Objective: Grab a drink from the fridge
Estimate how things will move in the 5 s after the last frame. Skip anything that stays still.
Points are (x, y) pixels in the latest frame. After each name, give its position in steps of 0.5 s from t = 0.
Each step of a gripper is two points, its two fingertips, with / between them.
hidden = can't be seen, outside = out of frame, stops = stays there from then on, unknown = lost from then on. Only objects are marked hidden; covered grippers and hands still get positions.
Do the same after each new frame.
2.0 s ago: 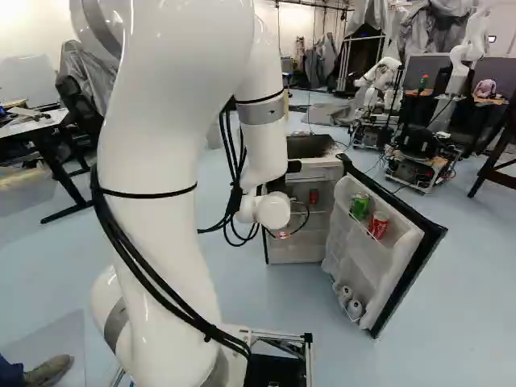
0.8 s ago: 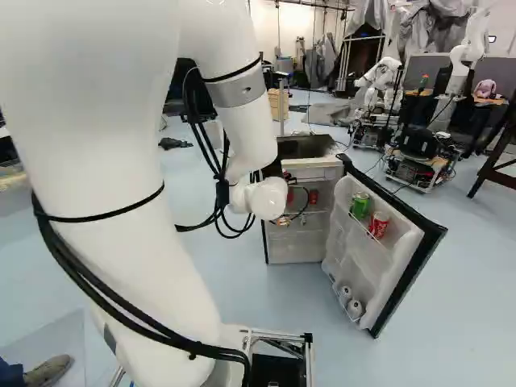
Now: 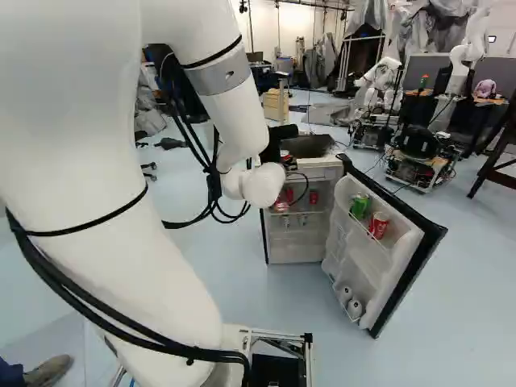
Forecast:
red soda can: (283, 163) (283, 159) (282, 154) (282, 150) stops
black robot gripper: (276, 163)/(293, 163) (275, 159)/(292, 159) (275, 154)/(291, 154) (275, 150)/(290, 150) stops

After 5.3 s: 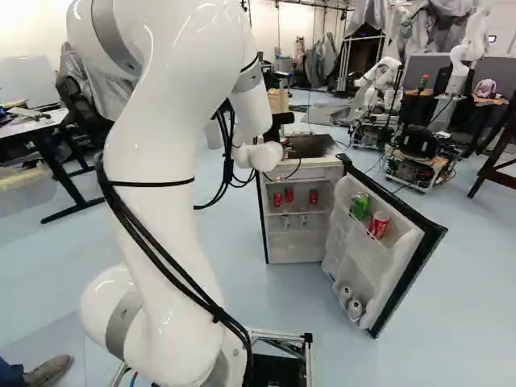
black robot gripper: (275, 148)/(290, 148) (272, 146)/(292, 147) (270, 144)/(294, 145) (269, 145)/(294, 145) (269, 145)/(294, 145) (270, 146)/(295, 146) (276, 148)/(302, 149) (291, 151)/(318, 154) (310, 151)/(335, 158) (330, 152)/(352, 163) (347, 156)/(366, 171)

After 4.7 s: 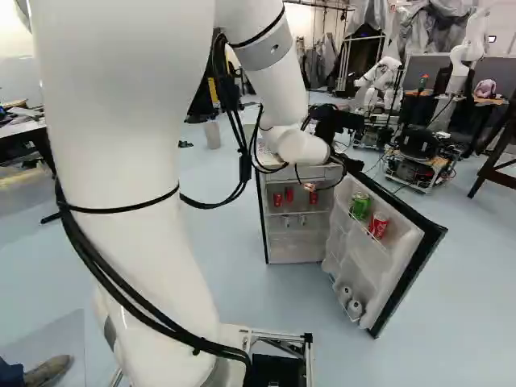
black robot gripper: (337, 153)/(358, 165) (353, 159)/(371, 175) (369, 161)/(384, 180) (387, 163)/(400, 182) (400, 165)/(412, 184) (410, 168)/(419, 187) (414, 172)/(419, 192) (416, 177)/(420, 198) (415, 181)/(418, 202) (414, 184)/(416, 206) (413, 187)/(414, 209)

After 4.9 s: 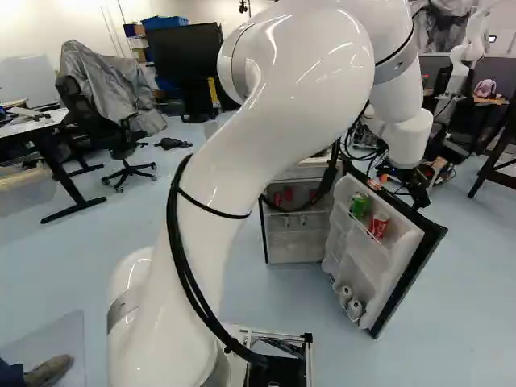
black mini fridge door with white shelves: (377, 246) (373, 248) (363, 249) (352, 251) (339, 250) (329, 248) (324, 246) (318, 243) (313, 241) (312, 238) (311, 235)
black robot gripper: (414, 186)/(414, 208) (410, 189)/(411, 212) (404, 193)/(404, 216) (397, 197)/(397, 220) (390, 200)/(389, 223) (381, 203)/(380, 227) (371, 203)/(369, 227) (360, 203)/(358, 227) (349, 203)/(347, 227) (341, 200)/(342, 222) (333, 197)/(336, 218)

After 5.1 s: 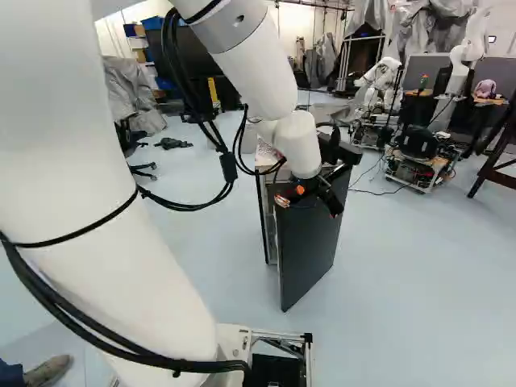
black mini fridge door with white shelves: (310, 235) (309, 232) (307, 229) (306, 228) (306, 228) (306, 228) (306, 228) (306, 227) (305, 226) stops
black robot gripper: (331, 196)/(335, 217) (323, 193)/(329, 212) (319, 191)/(327, 210) (321, 193)/(332, 211) (314, 194)/(331, 210) (308, 195)/(330, 207) (298, 199)/(326, 203) (289, 203)/(322, 199) (282, 204)/(318, 196) (278, 202)/(314, 193) (275, 200)/(310, 191)

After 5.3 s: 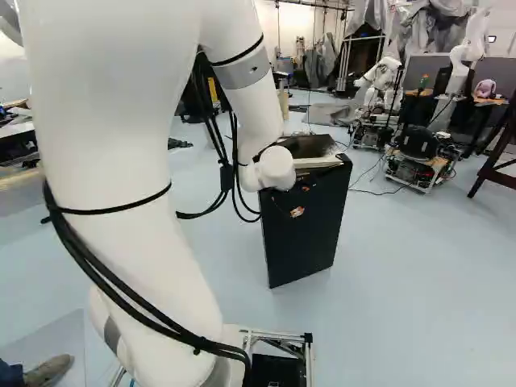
black robot gripper: (273, 199)/(307, 189) (270, 195)/(304, 186) (266, 192)/(300, 182) (264, 189)/(297, 179) (263, 188)/(294, 176) (261, 185)/(291, 172) (259, 181)/(290, 170) (258, 177)/(288, 168) (259, 172)/(289, 166) (264, 165)/(294, 163) (270, 158)/(299, 160)

